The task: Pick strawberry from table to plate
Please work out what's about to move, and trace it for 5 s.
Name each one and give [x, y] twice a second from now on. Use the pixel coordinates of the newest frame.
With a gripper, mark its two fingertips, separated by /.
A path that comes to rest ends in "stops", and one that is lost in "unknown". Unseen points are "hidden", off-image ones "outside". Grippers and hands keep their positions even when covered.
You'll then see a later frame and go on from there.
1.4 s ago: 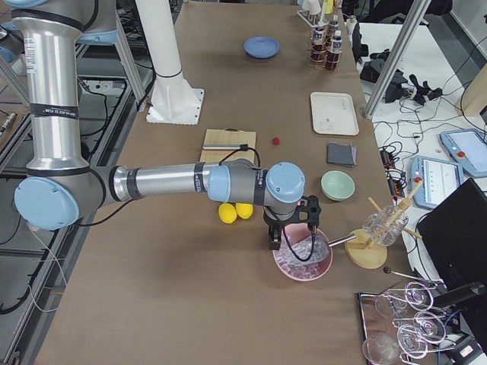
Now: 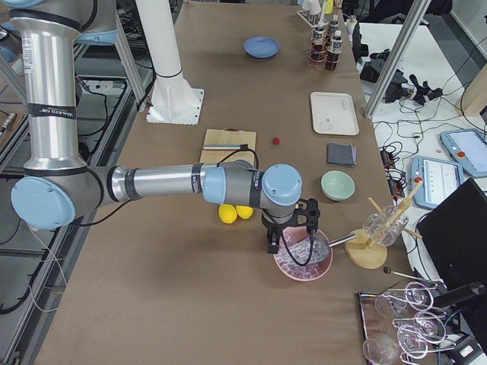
blue plate: [261, 47] [261, 47] [261, 47] [261, 47] [261, 47] [261, 47] [261, 47] [261, 48] [263, 50] [271, 55] [278, 60]
robot's left gripper: outside outside outside outside outside [272, 15]/[270, 19] [265, 34]/[263, 38] [263, 38]/[261, 40] [261, 41]/[261, 41] [271, 34]/[272, 34] [276, 48]/[276, 48]
robot's right gripper: [274, 217]/[272, 246] [274, 217]/[272, 245] [274, 217]/[273, 245] [274, 218]/[272, 247] [273, 215]/[271, 244] [279, 203]/[278, 230] [283, 186]/[281, 211] [282, 174]/[280, 198] [284, 170]/[282, 192] [287, 158]/[288, 180] [288, 140]/[287, 160]

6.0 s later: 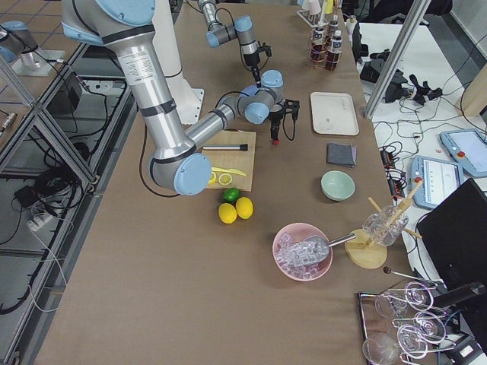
red strawberry: [275, 141] [275, 141] hidden [275, 141] [275, 132] [275, 118] [273, 104] [264, 99] stops
robot's left gripper: [258, 87]/[258, 87] [259, 91]/[259, 91] [259, 92]/[259, 93] [259, 88]/[261, 93] [263, 82]/[265, 88] [275, 69]/[276, 75] [282, 54]/[282, 60] [280, 37]/[278, 43] [278, 33]/[276, 39] [277, 32]/[276, 38] [278, 29]/[277, 35]
robot's right gripper: [278, 125]/[276, 140] [280, 126]/[277, 141] [279, 130]/[277, 144] [277, 134]/[275, 146] [277, 138]/[277, 143] [282, 122]/[281, 126] [274, 103]/[273, 108] [264, 98]/[264, 102] [265, 102]/[265, 106] [263, 96]/[262, 107] [273, 90]/[272, 102]

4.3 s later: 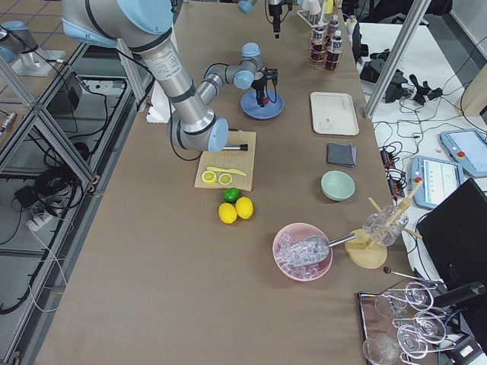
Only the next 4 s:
robot's left gripper: [277, 33]/[276, 39] [278, 31]/[276, 37] [281, 15]/[278, 22] outside outside outside stops
robot's right gripper: [263, 97]/[263, 106] [269, 89]/[268, 102] [281, 117]/[284, 130] [281, 186]/[287, 207] [279, 237]/[284, 265] stops

